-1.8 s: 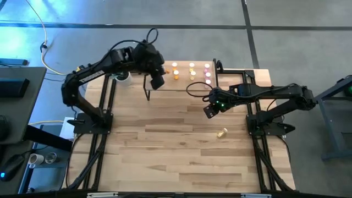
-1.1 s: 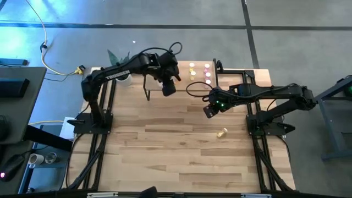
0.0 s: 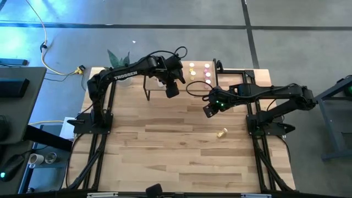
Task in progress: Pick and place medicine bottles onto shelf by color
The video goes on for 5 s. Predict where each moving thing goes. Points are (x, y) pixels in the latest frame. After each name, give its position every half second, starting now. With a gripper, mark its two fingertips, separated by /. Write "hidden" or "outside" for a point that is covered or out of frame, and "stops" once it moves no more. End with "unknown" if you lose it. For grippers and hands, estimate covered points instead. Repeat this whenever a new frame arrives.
robot's left gripper: (174, 83)/(175, 87) (173, 82)/(175, 86) (174, 81)/(176, 86) (174, 80)/(175, 85) (173, 79)/(175, 84) (174, 75)/(175, 80) (172, 68)/(174, 73) (168, 75)/(169, 80) (163, 77)/(165, 83) (162, 70)/(164, 76) (167, 63)/(169, 69)
robot's right gripper: (208, 109)/(213, 107) (208, 109)/(213, 107) (208, 109)/(213, 107) (208, 109)/(213, 107) (208, 109)/(213, 107) (208, 109)/(213, 107) (208, 110)/(213, 109) (216, 120)/(221, 119) (220, 126)/(226, 126) (222, 133)/(228, 135) (215, 131)/(220, 132)

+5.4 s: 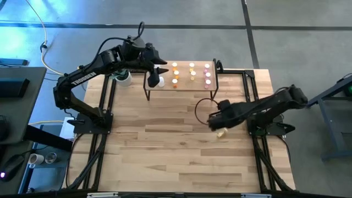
yellow medicine bottle: (222, 133) (222, 133) (222, 133) hidden hidden hidden hidden hidden hidden (173, 124) (173, 122)
robot's left gripper: (167, 64)/(168, 70) (166, 65)/(167, 71) (165, 66)/(167, 72) (165, 66)/(167, 72) (165, 66)/(167, 72) (158, 63)/(160, 69) (149, 59)/(152, 66) (146, 71)/(146, 78) (147, 91)/(145, 98) (149, 106)/(145, 114) (160, 114)/(156, 120)
robot's right gripper: (221, 118)/(227, 117) (224, 127)/(226, 123) (220, 134)/(219, 128) (221, 138)/(218, 133) (220, 137)/(219, 133) (213, 138)/(212, 135) (188, 132)/(188, 129) (175, 123)/(175, 120) (170, 121)/(171, 122) (170, 120)/(171, 123) (169, 114)/(170, 118)

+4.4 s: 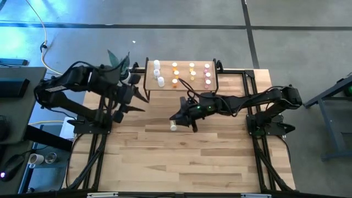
yellow medicine bottle: (173, 125) (173, 122) (172, 120) (172, 118) (172, 116) (172, 117) (173, 119) (174, 121) (175, 123) stops
robot's left gripper: (148, 104)/(145, 111) (157, 114)/(153, 121) (168, 119)/(164, 125) (170, 116)/(167, 122) (172, 115)/(169, 121) (173, 114)/(170, 119) (163, 111)/(161, 118) (166, 109)/(164, 116) (170, 115)/(167, 121) (174, 113)/(171, 119) (175, 114)/(172, 119)
robot's right gripper: (170, 120)/(171, 123) (169, 115)/(171, 118) (169, 115)/(171, 119) (170, 112)/(172, 116) (171, 109)/(172, 113) (171, 112)/(172, 115) (169, 110)/(170, 114) (169, 114)/(170, 117) (170, 118)/(171, 120) stops

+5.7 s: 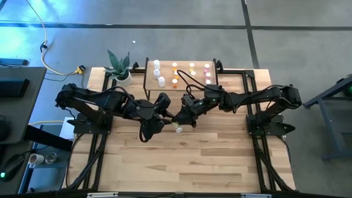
yellow medicine bottle: (177, 127) (177, 127) (178, 124) (176, 123) (173, 124) (175, 125) (178, 120) (182, 124) (185, 128) (188, 131) (188, 131)
robot's left gripper: (175, 118)/(172, 122) (174, 119)/(172, 122) (173, 116)/(171, 119) (172, 116)/(172, 117) (172, 114)/(172, 115) (168, 107)/(167, 108) (164, 95)/(162, 102) (173, 111)/(170, 117) (185, 123)/(183, 127) (189, 124)/(186, 128) (188, 132)/(185, 135)
robot's right gripper: (171, 120)/(172, 123) (172, 121)/(172, 123) (171, 117)/(172, 121) (172, 118)/(173, 122) (172, 119)/(173, 121) (174, 121)/(175, 123) (177, 117)/(177, 118) (182, 121)/(182, 123) (185, 124)/(185, 126) (186, 127)/(187, 128) (187, 128)/(188, 129)

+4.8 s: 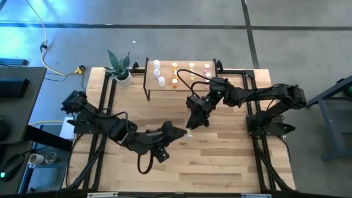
yellow medicine bottle: (189, 131) (188, 131) (186, 131) (186, 130) (185, 130) (185, 126) (186, 117) (187, 101) (187, 89) (186, 85) (185, 82)
robot's left gripper: (187, 131)/(184, 133) (190, 131)/(187, 133) (192, 127)/(189, 131) (192, 128)/(190, 130) (191, 128)/(189, 130) (190, 123)/(188, 125) (190, 115)/(189, 118) (192, 95)/(192, 99) (189, 84)/(191, 88) (188, 82)/(190, 85) (187, 80)/(189, 83)
robot's right gripper: (187, 127)/(188, 129) (187, 129)/(188, 130) (186, 126)/(187, 128) (186, 126)/(187, 128) (184, 125)/(185, 127) (180, 116)/(181, 121) (177, 88)/(178, 92) (182, 68)/(182, 68) (188, 63)/(187, 59) (201, 59)/(200, 53) (200, 61)/(199, 53)

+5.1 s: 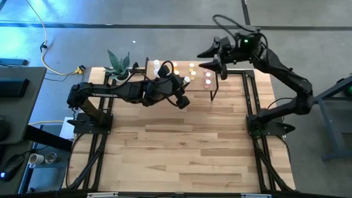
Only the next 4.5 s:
yellow medicine bottle: (185, 82) (186, 81) (187, 81) (187, 81) (187, 80) (187, 80) (189, 78) (192, 77) stops
robot's left gripper: (187, 78)/(189, 82) (188, 78)/(190, 82) (187, 77)/(189, 81) (189, 77)/(191, 81) (189, 77)/(191, 81) (186, 77)/(190, 84) (181, 73)/(185, 82) (170, 66)/(175, 75) (148, 51)/(154, 60) (141, 48)/(148, 57)
robot's right gripper: (199, 65)/(197, 57) (189, 78)/(188, 70) (187, 81)/(186, 73) (186, 82)/(186, 75) (186, 81)/(186, 76) (187, 82)/(187, 77) (188, 79)/(188, 76) (197, 71)/(197, 67) (198, 69)/(200, 66) (191, 80)/(192, 77)

